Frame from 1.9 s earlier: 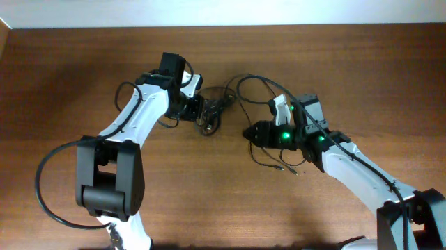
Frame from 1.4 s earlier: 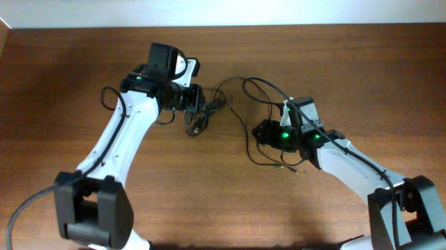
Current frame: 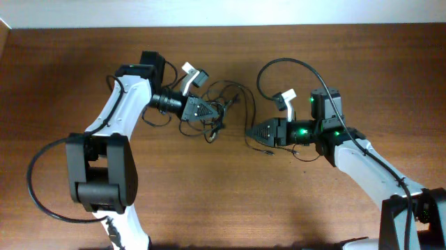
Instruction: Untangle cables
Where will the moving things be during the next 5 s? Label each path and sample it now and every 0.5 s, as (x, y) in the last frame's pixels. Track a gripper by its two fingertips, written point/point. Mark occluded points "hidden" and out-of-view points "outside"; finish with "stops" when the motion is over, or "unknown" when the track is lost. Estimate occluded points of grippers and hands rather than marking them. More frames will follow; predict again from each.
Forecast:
tangled black cables: (223, 115) (229, 118) (231, 123) (206, 112) (216, 115) (218, 115) (217, 115) (211, 113) (203, 109) stops
robot's left gripper: (217, 113)/(217, 113) (224, 118)/(224, 118) (226, 119)/(226, 119) (192, 106)/(192, 106) (206, 110)/(206, 110) (206, 110)/(206, 110) (206, 110)/(206, 110) (207, 112)/(207, 112) (190, 107)/(190, 107) (192, 107)/(192, 107) (178, 106)/(193, 104)
robot's right gripper: (247, 132)/(252, 132) (228, 128)/(235, 130) (249, 138)/(249, 138) (286, 147)/(296, 152) (222, 145)/(236, 146) (223, 136)/(233, 138) (213, 137)/(223, 138) (241, 138)/(241, 138) (282, 140)/(293, 142) (235, 140)/(247, 141) (235, 140)/(247, 142)

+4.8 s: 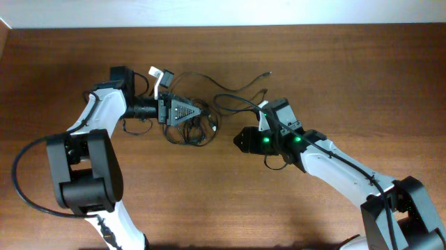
tangled black cables: (203, 111) (202, 111) (201, 111) (201, 111) (207, 112) (228, 116) (237, 129) (239, 132) stops
robot's left gripper: (193, 103)/(199, 110) (157, 120)/(177, 111) (172, 113)/(172, 113) (180, 112)/(180, 112) (180, 112)/(180, 112) (180, 113)/(180, 113) (147, 130)/(147, 130) (147, 138)/(157, 115) (156, 124)/(178, 109) (172, 137)/(193, 131) (208, 162)/(221, 155)
robot's right gripper: (235, 140)/(247, 142) (224, 128)/(235, 129) (215, 122)/(226, 121) (213, 117)/(223, 115) (223, 122)/(223, 122) (292, 144)/(293, 144) (370, 145)/(370, 145) (307, 151)/(329, 157) (277, 161)/(296, 159) (280, 159)/(292, 158) (280, 159)/(292, 158)

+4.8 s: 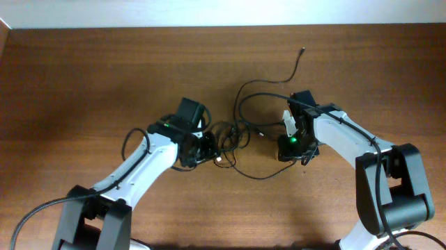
tangled black cables: (241, 132) (241, 132) (240, 132) (240, 132) (245, 132) (249, 132) (249, 132) (240, 132) (230, 132) (222, 131) (220, 129)
robot's left gripper: (205, 158)/(219, 152) (208, 154)/(214, 150) (204, 153)/(204, 153) (203, 152)/(203, 152) (159, 134)/(178, 117) (215, 144)/(228, 134) (213, 134)/(213, 134) (212, 156)/(225, 139) (191, 136)/(191, 136) (161, 137)/(161, 137) (155, 140)/(160, 132)
robot's right gripper: (280, 159)/(292, 158) (278, 157)/(292, 156) (277, 146)/(294, 145) (288, 146)/(288, 146) (308, 146)/(309, 146) (295, 149)/(297, 149) (293, 150)/(296, 150) (293, 151)/(296, 151) (295, 151)/(295, 151) (300, 145)/(306, 146) (297, 140)/(328, 146)

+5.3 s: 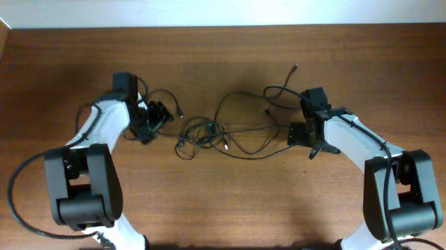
tangled black cables: (222, 129) (223, 130) (223, 130) (224, 131) (224, 132) (224, 132) (225, 132) (226, 132) (226, 132) (226, 132) (231, 131)
robot's left gripper: (158, 136)/(173, 120) (194, 121)/(199, 119) (189, 129)/(201, 130) (196, 133)/(206, 135) (200, 145)/(200, 145) (172, 114)/(179, 112) (149, 121)/(170, 111) (151, 120)/(172, 110) (159, 121)/(183, 109) stops
robot's right gripper: (297, 140)/(328, 146) (296, 140)/(327, 146) (294, 133)/(324, 139) (278, 128)/(302, 132) (257, 131)/(280, 134) (228, 128)/(241, 130) (192, 143)/(199, 137) (202, 135)/(202, 135) (200, 144)/(210, 137) (206, 147)/(213, 139) (211, 137)/(212, 137)

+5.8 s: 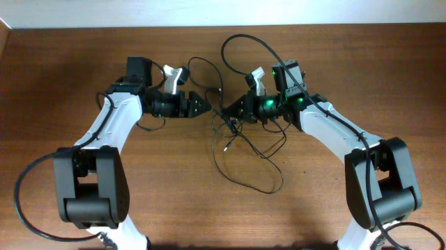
tangled black cables: (238, 131) (236, 128) (220, 122) (210, 128) (210, 128) (210, 127) (209, 129) (208, 132) stops
robot's left gripper: (196, 108)/(211, 107) (222, 111)/(223, 111) (185, 110)/(185, 110) (179, 110)/(180, 110) (179, 110)/(180, 110) (195, 99)/(195, 99) stops
robot's right gripper: (225, 112)/(225, 112) (227, 110)/(227, 110) (234, 114)/(234, 114) (229, 114)/(243, 119) (219, 124)/(225, 126) (235, 127)/(235, 127) (218, 101)/(238, 112) (222, 124)/(245, 135) (219, 128)/(239, 139) (213, 141)/(236, 149) (225, 132)/(249, 141)

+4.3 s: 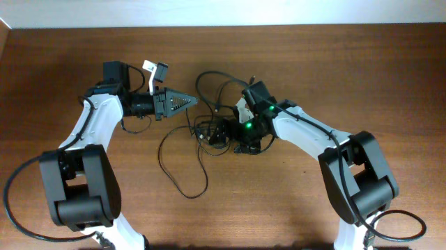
tangled black cables: (206, 134) (207, 134) (204, 134) (202, 136) (202, 136) (205, 135) (209, 133) (215, 132) (217, 131) (220, 136) (221, 140)
robot's right gripper: (211, 142)/(234, 150) (225, 127)/(249, 137) (217, 144)/(243, 150) (226, 119)/(248, 128) (209, 147)/(233, 153) (210, 147)/(238, 151) (229, 132)/(257, 138) (252, 124)/(281, 132) (246, 125)/(272, 131) (231, 147)/(240, 147) (223, 143)/(229, 143)

